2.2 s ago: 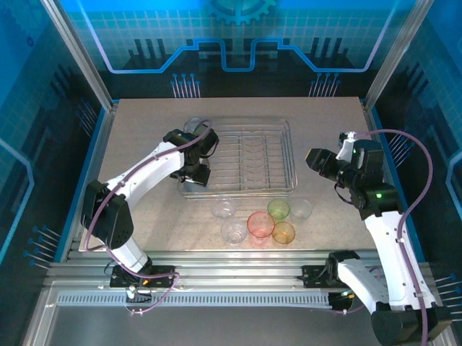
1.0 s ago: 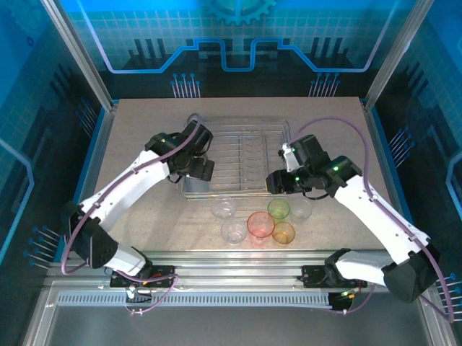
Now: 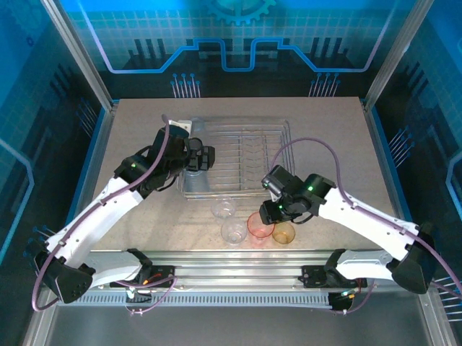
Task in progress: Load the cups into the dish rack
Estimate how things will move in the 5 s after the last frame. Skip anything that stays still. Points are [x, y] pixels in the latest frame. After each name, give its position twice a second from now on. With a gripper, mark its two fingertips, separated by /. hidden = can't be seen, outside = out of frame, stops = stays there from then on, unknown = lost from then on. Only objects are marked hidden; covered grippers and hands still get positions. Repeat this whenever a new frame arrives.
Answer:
red translucent tumbler: [260, 226] [260, 224] [259, 221] [261, 209] [265, 172] [255, 154] [250, 152] [247, 154] [241, 150] [234, 147] [222, 144]
robot's left gripper: [180, 149]/[209, 152] [180, 149]/[209, 152] [180, 150]/[209, 153] [189, 151]/[215, 157] [221, 154]/[234, 169] [231, 154]/[241, 167] [233, 150]/[242, 164] [236, 153]/[241, 164] [237, 154]/[241, 163] [215, 147]/[227, 153] [202, 147]/[219, 150]
robot's right gripper: [265, 217]/[275, 215] [267, 220]/[273, 218] [271, 216]/[272, 215] [271, 208]/[273, 207] [282, 167]/[283, 167] [274, 151]/[274, 151] [267, 151]/[267, 151] [263, 152]/[263, 152] [260, 152]/[261, 154] [283, 154]/[294, 158] [293, 171]/[304, 173]

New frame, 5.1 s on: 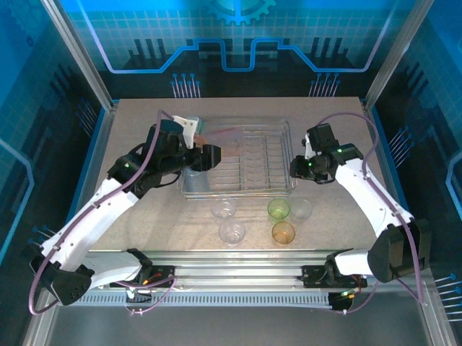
wire dish rack: [238, 157] [237, 157] [233, 157] [226, 158] [224, 160] [222, 161] [222, 162] stops
blue translucent tumbler: [196, 176] [196, 176] [193, 175] [186, 176] [184, 177] [181, 178] stops
dark grey tumbler: hidden hidden [195, 154] [190, 155] [187, 156] stops
robot's left gripper: [202, 148]/[219, 151] [203, 149]/[221, 153] [204, 147]/[222, 151] [198, 147]/[217, 152] [198, 145]/[216, 152] [199, 141]/[217, 148] [200, 138]/[217, 145] stops
robot's right gripper: [293, 172]/[303, 173] [293, 177]/[297, 177] [292, 179]/[293, 179] [285, 182]/[285, 182] [283, 184]/[283, 184] [281, 187]/[281, 187] [281, 190]/[281, 189] [279, 193]/[283, 192] [280, 192]/[293, 188] stops

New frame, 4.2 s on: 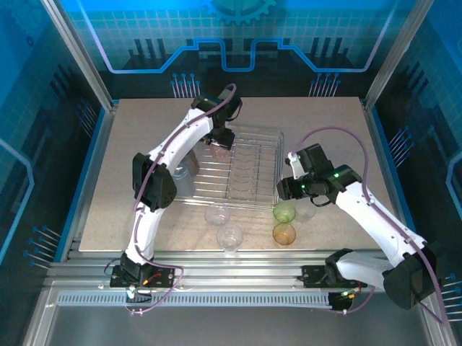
red translucent tumbler: [219, 145] [218, 143] [216, 142] [215, 141] [215, 141] [215, 141] [215, 141] [214, 139] stops
robot's left gripper: [207, 141]/[223, 146] [205, 141]/[221, 146] [202, 136]/[225, 143] [203, 130]/[227, 137] [185, 132]/[213, 137] [173, 150]/[201, 154] [172, 156]/[199, 160] [172, 157]/[199, 161] [166, 159]/[194, 162] [164, 162]/[192, 164] [164, 164]/[192, 165]
robot's right gripper: [281, 190]/[293, 187] [281, 190]/[293, 188] [281, 190]/[293, 188] [277, 187]/[290, 184] [251, 203]/[266, 198] [226, 224]/[240, 219] [224, 217]/[240, 213] [227, 206]/[244, 202] [222, 203]/[237, 198] [221, 209]/[234, 204] [225, 210]/[232, 207]

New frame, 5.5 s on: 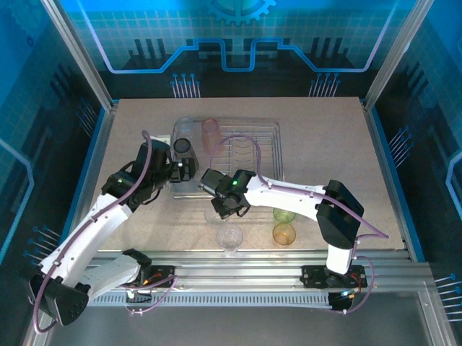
clear plastic mug: [217, 214] [218, 204] [218, 194] [236, 161] [240, 146] [233, 147] [226, 149] [226, 146] [220, 141] [211, 135] [209, 139]
robot's left gripper: [160, 163]/[189, 163] [160, 164]/[188, 163] [164, 160]/[189, 158] [196, 153]/[209, 160] [208, 151]/[216, 157] [215, 151]/[221, 158] [217, 150]/[222, 157] [218, 151]/[221, 155] [218, 150]/[221, 154] [196, 139]/[209, 141] [195, 145]/[212, 148]
robot's right gripper: [227, 208]/[229, 206] [228, 206]/[228, 205] [228, 187]/[229, 187] [260, 154]/[260, 154] [262, 143]/[262, 144] [253, 147]/[253, 147] [245, 148]/[245, 148] [244, 146]/[244, 146] [241, 147]/[243, 148] [285, 146]/[292, 150] [315, 160]/[322, 167]

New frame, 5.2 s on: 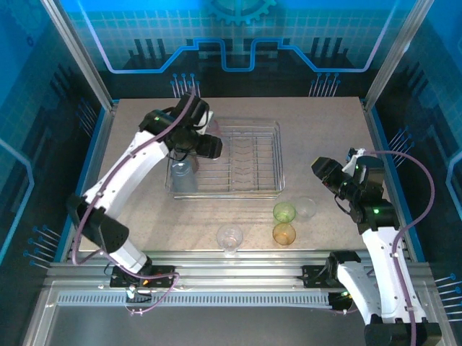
clear plastic mug: [209, 141] [212, 153] [213, 157] stops
robot's left gripper: [198, 148]/[216, 151] [202, 152]/[219, 157] [200, 155]/[216, 162] [201, 156]/[216, 163] [200, 152]/[222, 163] [207, 143]/[231, 156] [190, 134]/[219, 143] [186, 154]/[215, 159] [184, 163]/[212, 167] [183, 168]/[210, 172] [179, 170]/[207, 174]
robot's right gripper: [315, 162]/[322, 169] [315, 164]/[323, 171] [313, 167]/[323, 173] [314, 165]/[324, 171] [314, 167]/[324, 173] [314, 164]/[325, 170] [306, 170]/[316, 174] [267, 201]/[278, 200] [248, 220]/[261, 215] [233, 228]/[246, 220] [232, 231]/[243, 222]

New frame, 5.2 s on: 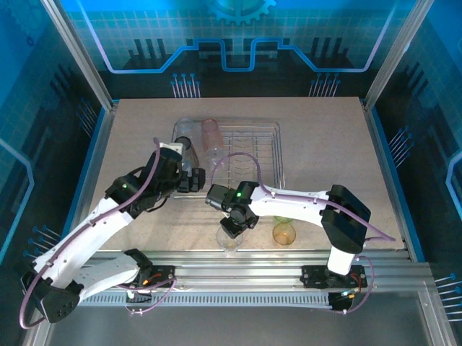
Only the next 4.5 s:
clear plastic mug: [230, 237] [225, 230] [240, 203] [259, 172] [259, 162] [251, 159] [246, 157] [245, 154] [240, 158] [239, 159]
robot's left gripper: [171, 171]/[199, 173] [159, 175]/[188, 173] [162, 174]/[189, 170] [208, 161]/[221, 164] [227, 160]/[233, 166] [233, 160]/[236, 167] [233, 157]/[237, 162] [232, 155]/[237, 159] [231, 155]/[238, 161] [236, 158]/[238, 162]
robot's right gripper: [234, 231]/[242, 224] [232, 223]/[233, 222] [238, 201]/[239, 200] [278, 169]/[278, 169] [271, 156]/[271, 156] [260, 159]/[260, 159] [256, 157]/[256, 158] [254, 156]/[254, 156] [250, 159]/[250, 160] [248, 160]/[248, 160]

